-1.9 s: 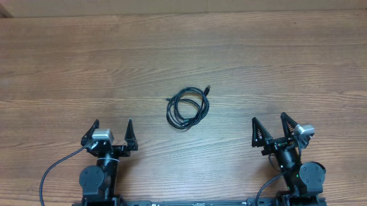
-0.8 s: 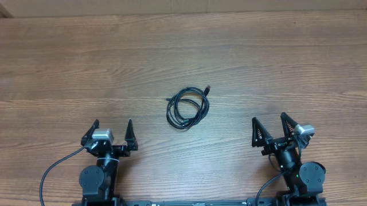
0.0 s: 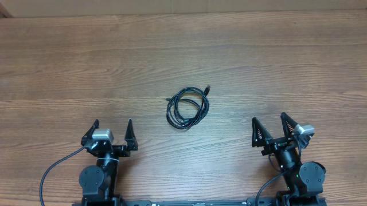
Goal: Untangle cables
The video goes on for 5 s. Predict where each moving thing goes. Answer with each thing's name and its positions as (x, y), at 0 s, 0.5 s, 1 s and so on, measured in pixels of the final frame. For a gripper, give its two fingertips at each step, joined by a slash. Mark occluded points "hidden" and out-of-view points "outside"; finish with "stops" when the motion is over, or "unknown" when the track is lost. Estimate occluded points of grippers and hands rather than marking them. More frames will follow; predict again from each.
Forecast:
thick black cable: (188, 108) (188, 108) (188, 108) (188, 108) (188, 108) (188, 108) (188, 108) (188, 108) (188, 108) (186, 108) (186, 84)
long black USB cable: (188, 108) (188, 108) (188, 108) (188, 108) (188, 108) (188, 108) (188, 108) (188, 108) (188, 108) (186, 108) (186, 84)
thin black cable: (188, 109) (188, 109) (188, 109) (188, 109) (188, 109) (188, 109) (188, 109) (188, 109) (188, 109) (186, 108) (186, 85)
robot's left gripper: (99, 121)/(129, 120) (99, 121)/(129, 120) (99, 121)/(129, 120) (99, 121)/(129, 120) (97, 118)/(129, 119) (87, 111)/(123, 112) (107, 88)/(140, 90) (152, 89)/(171, 92) (168, 110)/(177, 110) (174, 110)/(175, 110) (182, 84)/(182, 84)
robot's right gripper: (256, 118)/(281, 114) (256, 118)/(281, 114) (256, 118)/(281, 114) (259, 117)/(285, 114) (242, 130)/(264, 119) (246, 130)/(268, 121) (246, 106)/(270, 106) (239, 99)/(263, 104) stops

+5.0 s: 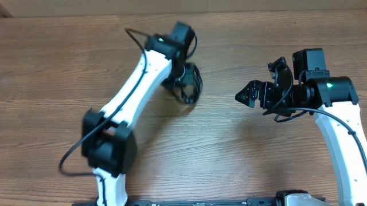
thick black cable: (186, 84) (190, 70) (198, 73) (202, 74) (204, 75) (210, 82) (230, 99) (249, 116) (253, 119) (254, 119) (257, 121)
long black USB cable: (186, 84) (190, 70) (197, 73) (200, 75) (202, 76) (208, 82) (223, 96) (238, 110) (241, 113) (241, 113) (244, 113)
thin black cable: (186, 85) (190, 71) (198, 74) (202, 75) (204, 77) (210, 83) (230, 100) (250, 116) (254, 120) (254, 120) (257, 121)
robot's left gripper: (182, 84)/(182, 84) (185, 70)/(186, 70) (194, 73)/(194, 73) (197, 73)/(197, 73) (200, 73)/(200, 73) (196, 70)/(196, 70) (161, 52)/(161, 52) (188, 63)/(194, 64) (225, 94)/(230, 95) (227, 112)/(233, 114) (223, 108)/(240, 112)
robot's right gripper: (238, 98)/(262, 104) (235, 92)/(257, 98) (232, 90)/(251, 96) (222, 85)/(240, 92) (217, 80)/(230, 87) (224, 86)/(229, 89) (251, 93)/(251, 93) (278, 81)/(291, 92) (300, 86)/(316, 101) stops

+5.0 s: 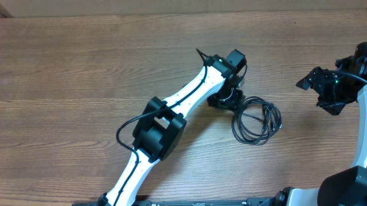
thick black cable: (257, 121) (257, 121) (257, 121) (258, 121) (259, 121) (259, 122) (254, 121) (223, 86) (212, 83) (196, 68) (195, 86)
long black USB cable: (244, 113) (245, 112) (245, 112) (246, 112) (246, 112) (246, 112) (244, 109) (225, 77) (215, 62) (198, 49) (197, 60)
thin black cable: (257, 121) (257, 121) (257, 121) (258, 122) (259, 122) (259, 122) (254, 122) (218, 92) (207, 95) (195, 76) (193, 94)
robot's left gripper: (223, 108)/(240, 112) (227, 109)/(240, 112) (231, 115)/(236, 116) (223, 112)/(234, 114) (236, 114)/(246, 118) (236, 118)/(239, 119) (236, 117)/(236, 117) (239, 66)/(239, 66) (220, 32)/(220, 32) outside outside
robot's right gripper: (298, 85)/(317, 102) (298, 86)/(317, 102) (298, 86)/(317, 102) (298, 86)/(317, 102) (298, 86)/(317, 102) (298, 86)/(317, 102) (297, 86)/(316, 103) (278, 81)/(294, 93) (252, 75)/(265, 82) (227, 73)/(239, 76) (210, 71)/(223, 73)

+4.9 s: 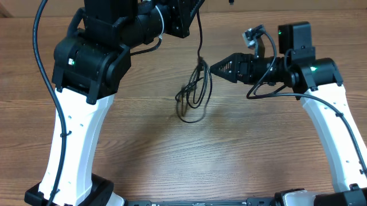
thick black cable: (196, 86) (192, 86) (198, 83) (210, 80) (226, 89) (241, 92) (277, 95) (263, 106) (243, 109) (233, 110) (237, 110)
long black USB cable: (198, 60) (194, 62) (192, 61) (192, 56) (179, 61) (163, 63) (186, 67) (185, 82) (174, 92) (170, 96) (178, 97)
thin black cable: (193, 94) (191, 93) (194, 91) (202, 88) (221, 94) (238, 97) (273, 100) (261, 108) (238, 108) (227, 105) (231, 103)
robot's left gripper: outside (198, 1)/(198, 1) (194, 1)/(194, 1) outside outside outside outside (26, 19)/(30, 16) (93, 48)/(114, 41) (161, 64)/(178, 71) (185, 76)/(198, 85)
robot's right gripper: (213, 70)/(225, 72) (211, 66)/(224, 68) (195, 78)/(208, 77) (234, 80)/(234, 80) (249, 88)/(249, 88) (265, 89)/(265, 89) (311, 93)/(311, 93) (285, 86)/(285, 86) (254, 89)/(254, 89) (256, 82)/(256, 82) (269, 85)/(270, 85)

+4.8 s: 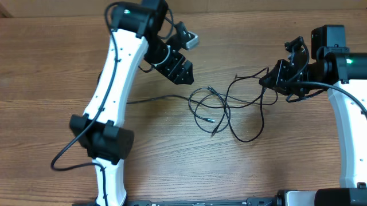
thick black cable: (235, 110) (239, 110) (242, 110) (244, 110) (244, 110) (244, 108) (239, 95) (214, 56) (189, 51) (172, 61) (169, 61)
long black USB cable: (175, 96) (182, 97) (189, 98) (192, 98) (192, 98) (192, 98) (189, 96) (175, 88) (169, 89) (157, 105) (155, 106)
thin black cable: (229, 103) (233, 102) (237, 101) (238, 100) (238, 100) (238, 100) (231, 95) (204, 84) (188, 85) (187, 107) (184, 108)
robot's left gripper: (177, 72)/(192, 81) (195, 79)/(208, 90) (210, 78)/(228, 92) (194, 80)/(211, 86) (194, 84)/(206, 89) (197, 90)/(198, 91) (200, 61)/(200, 61) outside outside outside outside
robot's right gripper: (262, 83)/(262, 83) (294, 86)/(296, 88) (297, 87)/(301, 90) (297, 87)/(302, 91) (297, 87)/(302, 91) (296, 87)/(303, 91) (294, 87)/(304, 93) (249, 64)/(268, 67) (208, 75)/(227, 69) (170, 87)/(186, 79) (161, 67)/(161, 67)

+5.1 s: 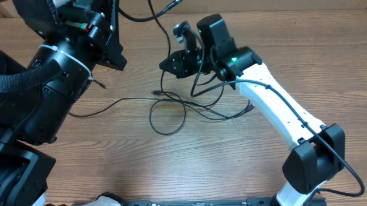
thick black cable: (169, 60) (210, 46) (242, 44) (251, 63) (245, 79) (222, 68) (216, 68) (214, 70) (212, 71) (210, 72) (134, 63)
long black USB cable: (155, 105) (175, 93) (190, 90) (195, 97) stops
thin black cable: (183, 108) (218, 92) (238, 89) (239, 98) stops
robot's left gripper: outside outside (141, 1)/(141, 1) (130, 27)/(148, 28) (144, 45)/(170, 46) (178, 42)/(196, 49) (208, 40)/(219, 49) (217, 43)/(222, 55) (225, 42)/(229, 50) (223, 41)/(223, 41) (153, 4)/(153, 4)
robot's right gripper: (164, 65)/(164, 65) (238, 2)/(238, 2) outside (287, 15)/(287, 15) (247, 31)/(247, 31) (231, 13)/(231, 13) (228, 13)/(228, 13) (224, 13)/(224, 13) (220, 16)/(220, 16) (223, 16)/(237, 26) (248, 33)/(281, 48)

